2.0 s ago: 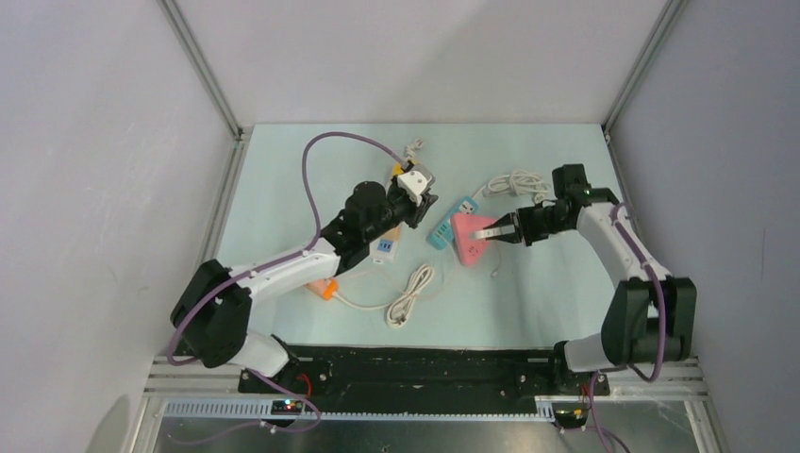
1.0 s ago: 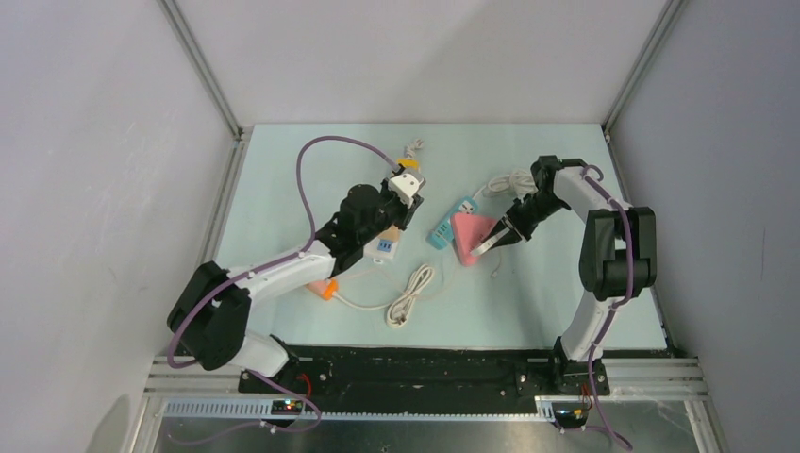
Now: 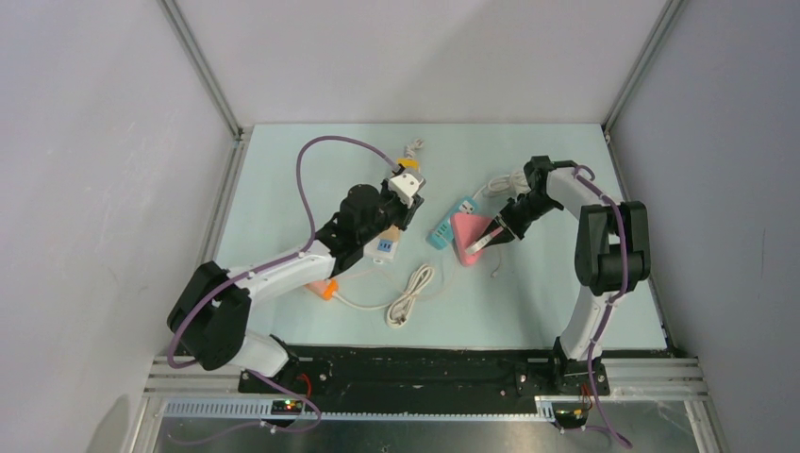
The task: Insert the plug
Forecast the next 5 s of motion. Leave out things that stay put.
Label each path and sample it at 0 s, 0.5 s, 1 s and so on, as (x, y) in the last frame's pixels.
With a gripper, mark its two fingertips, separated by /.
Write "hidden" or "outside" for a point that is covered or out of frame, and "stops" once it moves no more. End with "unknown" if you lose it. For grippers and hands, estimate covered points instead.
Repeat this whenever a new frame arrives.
robot's left gripper: (415, 192)/(422, 198) (416, 193)/(423, 199) (417, 193)/(423, 199) (417, 193)/(423, 199) (417, 193)/(423, 199) (417, 193)/(423, 199) (418, 194)/(425, 200) (428, 201)/(438, 214) (459, 243)/(466, 256) (474, 231)/(478, 239) (475, 230)/(478, 237)

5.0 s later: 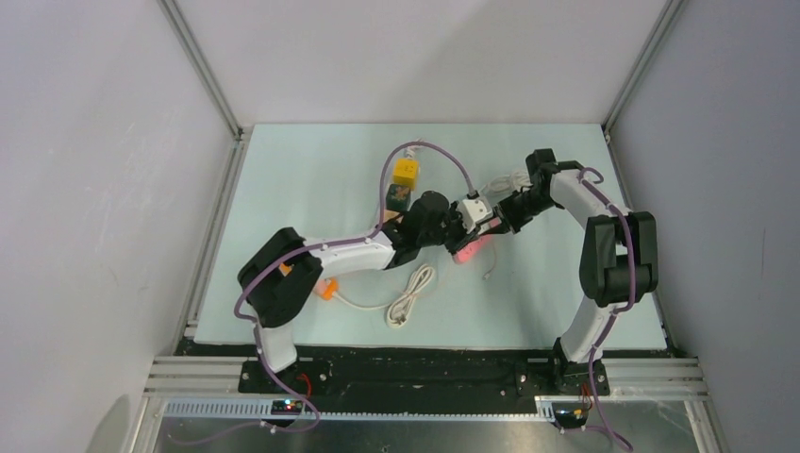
white plug adapter: (481, 229) (482, 228) (482, 228) (482, 228) (482, 228) (482, 228) (480, 226) (467, 212) (453, 198) (442, 208) (431, 227)
robot's left gripper: (475, 230)/(479, 237) (477, 228)/(482, 238) (463, 237)/(466, 244) (455, 232)/(465, 251) (461, 231)/(465, 240) (462, 223)/(470, 239) (466, 231)/(468, 236) (463, 228)/(465, 232) (448, 209)/(451, 212) (433, 239)/(434, 241) (424, 255)/(425, 257)
robot's right gripper: (476, 230)/(478, 234) (478, 228)/(481, 232) (474, 230)/(476, 234) (473, 229)/(475, 233) (474, 227)/(476, 231) (475, 227)/(477, 231) (475, 227)/(477, 231) (471, 212)/(485, 239) (476, 220)/(494, 235) (453, 230)/(460, 215) (441, 240)/(442, 226)

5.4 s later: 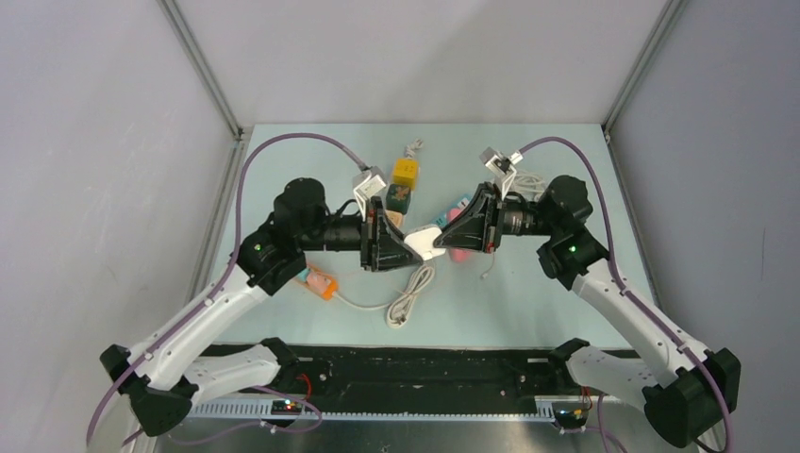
white plug adapter: (424, 241) (421, 239) (417, 236) (417, 235) (417, 234) (414, 232) (412, 234) (411, 236) (409, 237) stops
robot's left gripper: (420, 251)/(423, 261) (408, 230)/(425, 251) (415, 236)/(425, 251) (419, 243)/(421, 246) (418, 242)/(420, 245) (415, 240)/(418, 244) (411, 242)/(417, 251) (413, 246)/(419, 252) (419, 249)/(423, 252) (410, 250)/(415, 254) (408, 248)/(412, 251)
robot's right gripper: (434, 238)/(434, 238) (430, 237)/(429, 235) (424, 234)/(424, 232) (424, 234)/(424, 233) (422, 232)/(422, 231) (420, 231)/(420, 229) (419, 233)/(419, 232) (418, 234)/(419, 233) stops

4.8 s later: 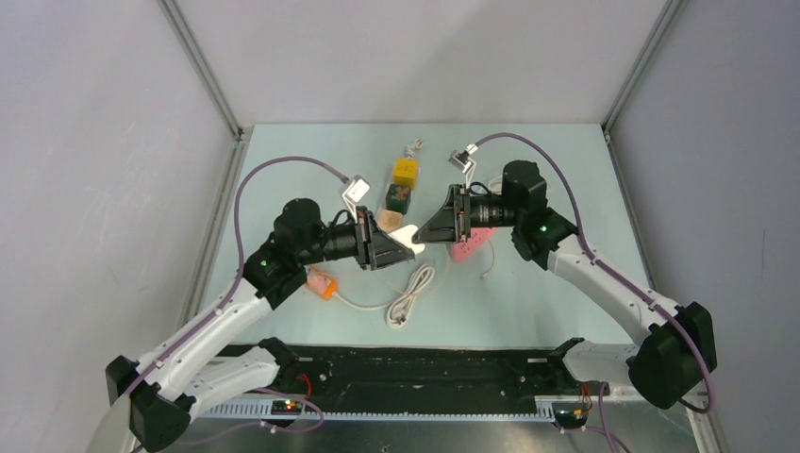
white plug adapter: (406, 239) (410, 243) (434, 225) (456, 219) (472, 220) (469, 229) (466, 232) (461, 232) (459, 233) (458, 218) (455, 234)
robot's left gripper: (410, 249)/(413, 252) (412, 248)/(415, 251) (435, 229)/(439, 231) (468, 213)/(471, 214) (474, 223)/(478, 225) (468, 235)/(471, 237) (466, 233)/(469, 235) (461, 237)/(465, 239) (460, 234)/(463, 236) (459, 221)/(462, 223) (459, 241)/(461, 243)
robot's right gripper: (413, 236)/(414, 235) (412, 234)/(423, 231) (473, 223)/(488, 234) (491, 249)/(503, 264) (492, 257)/(500, 266) (490, 256)/(499, 265) (490, 251)/(499, 260) (482, 232)/(494, 247) (478, 232)/(487, 243) (468, 232)/(478, 239) (466, 238)/(476, 232)

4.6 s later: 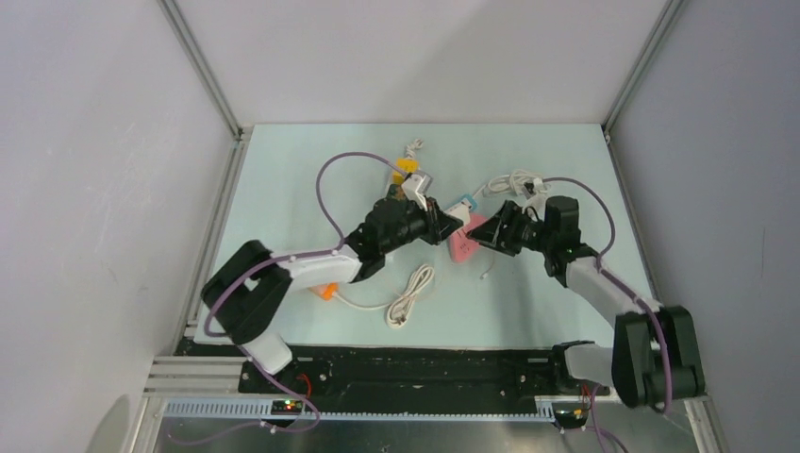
white plug adapter: (458, 215) (455, 238) (454, 249) (453, 250) (452, 244) (452, 243) (450, 232) (464, 226) (462, 229) (462, 233) (465, 235)
robot's left gripper: (459, 220)/(462, 222) (459, 243)/(460, 245) (457, 253)/(458, 255) (455, 253)/(459, 257) (459, 257)/(460, 258) (459, 254)/(461, 256) (455, 241)/(458, 244) (464, 232)/(468, 235) (468, 225)/(472, 228) (466, 238)/(470, 241) (462, 235)/(466, 238)
robot's right gripper: (468, 233)/(479, 240) (462, 241)/(471, 236) (455, 238)/(457, 235) (453, 241)/(453, 240) (453, 236)/(453, 235) (454, 236)/(454, 234) (465, 227)/(470, 227) (491, 242)/(496, 247) (490, 257)/(495, 263) stops

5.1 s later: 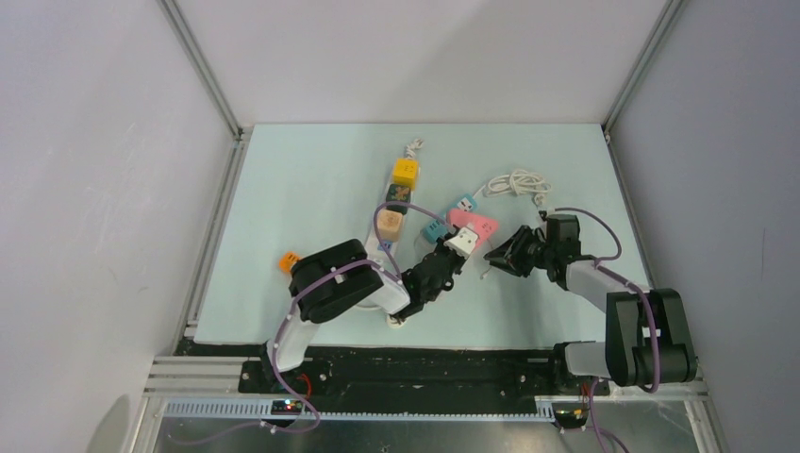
robot's left gripper: (461, 234)/(465, 237) (463, 235)/(467, 237) (464, 236)/(468, 239) (464, 237)/(468, 240) (463, 237)/(466, 241) (462, 238)/(466, 241) (462, 238)/(466, 241) (462, 237)/(465, 241) (445, 239)/(468, 264) (434, 231)/(461, 257) (433, 201)/(459, 214)
robot's right gripper: (486, 255)/(490, 260) (484, 256)/(488, 261) (481, 244)/(490, 256) (470, 231)/(478, 245) (468, 233)/(471, 238) stops

